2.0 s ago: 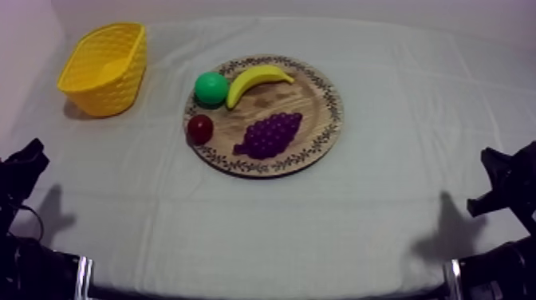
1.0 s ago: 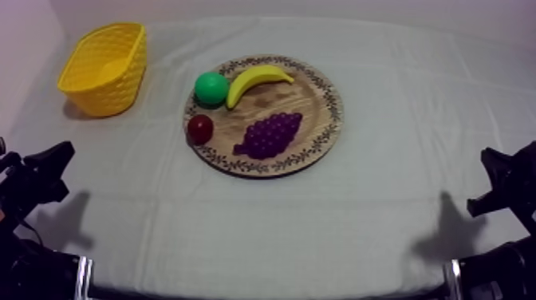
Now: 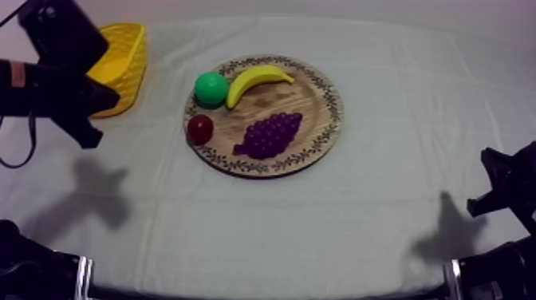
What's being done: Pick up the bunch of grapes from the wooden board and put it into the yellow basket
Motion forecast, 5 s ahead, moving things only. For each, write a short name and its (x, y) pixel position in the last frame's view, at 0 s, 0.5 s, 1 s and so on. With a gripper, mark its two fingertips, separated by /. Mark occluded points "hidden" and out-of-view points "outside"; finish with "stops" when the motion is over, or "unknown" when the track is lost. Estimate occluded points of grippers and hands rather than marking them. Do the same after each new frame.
purple bunch of grapes: (270, 136) (270, 136) (270, 136) (270, 136) (270, 136) (270, 136) (270, 136) (270, 136) (271, 132) (273, 128) (275, 124)
robot's left gripper: (112, 106)/(112, 106) (182, 92)/(182, 92) (241, 75)/(241, 76) (259, 71)/(266, 90) (252, 69)/(272, 117) (259, 84)/(280, 138) (256, 95)/(279, 141) (261, 104)/(282, 146) (260, 112)/(280, 154) (263, 121)/(280, 155) (267, 110)/(284, 144)

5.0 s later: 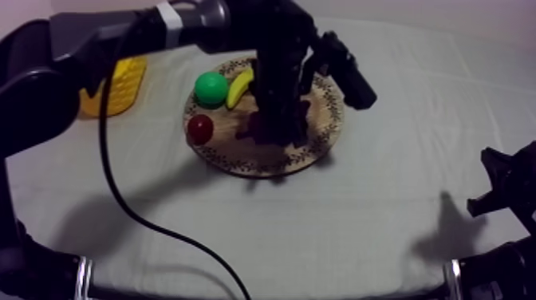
purple bunch of grapes: (275, 124) (273, 85) (246, 53) (182, 34) (131, 22) (90, 20) (97, 28) (101, 50) (104, 67) (109, 73) (111, 73)
robot's left gripper: (267, 110)/(284, 144) (262, 71)/(283, 107) (234, 42)/(259, 73) (174, 22)/(202, 42) (118, 13)/(147, 22) (79, 20)/(108, 22) (86, 29)/(115, 30) (91, 54)/(120, 53) (74, 63)/(116, 59) (54, 62)/(92, 55) (43, 79)/(67, 76)

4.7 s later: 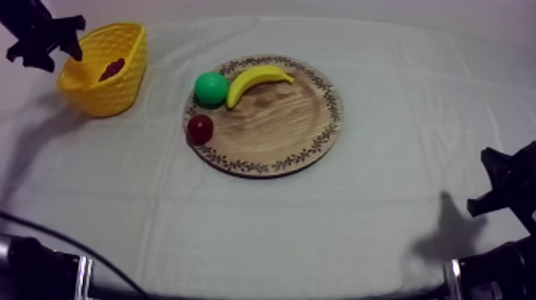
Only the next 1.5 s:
robot's left gripper: (50, 67)/(81, 62) (44, 89)/(63, 89) (51, 143)/(52, 143) (52, 158)/(53, 158)

